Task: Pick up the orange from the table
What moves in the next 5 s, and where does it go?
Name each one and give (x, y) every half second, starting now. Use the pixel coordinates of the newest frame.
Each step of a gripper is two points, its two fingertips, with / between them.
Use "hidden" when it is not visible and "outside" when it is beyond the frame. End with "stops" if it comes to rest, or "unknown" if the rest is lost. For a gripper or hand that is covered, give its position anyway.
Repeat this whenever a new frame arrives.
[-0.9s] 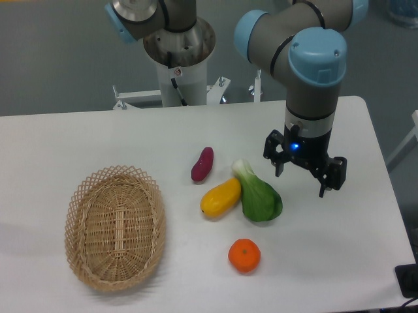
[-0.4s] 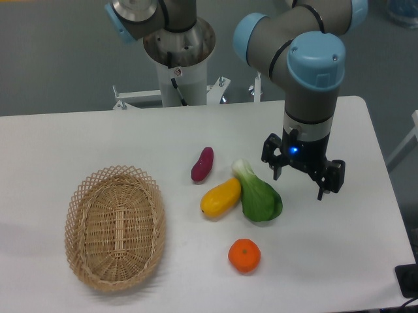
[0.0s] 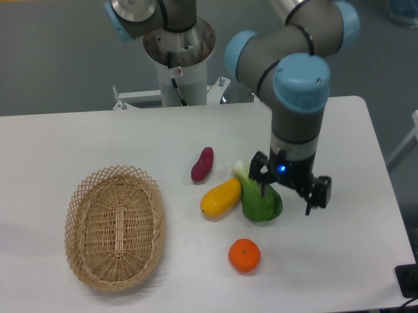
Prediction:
gripper: (307, 208)/(266, 192) (282, 250)/(242, 235) (267, 260)/(230, 245) (259, 261)/(224, 247) (265, 261)/(230, 249) (260, 264)/(225, 252) (260, 264)/(225, 253) (259, 264)/(226, 254) (261, 263)/(231, 253) (259, 263)/(234, 255) (260, 267)/(237, 261)

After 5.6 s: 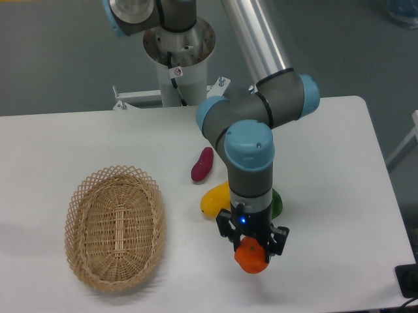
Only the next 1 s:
orange: (252, 256) (250, 229) (252, 209)
gripper: (268, 260)/(240, 251) (262, 232)/(236, 221) (265, 213)/(239, 202)

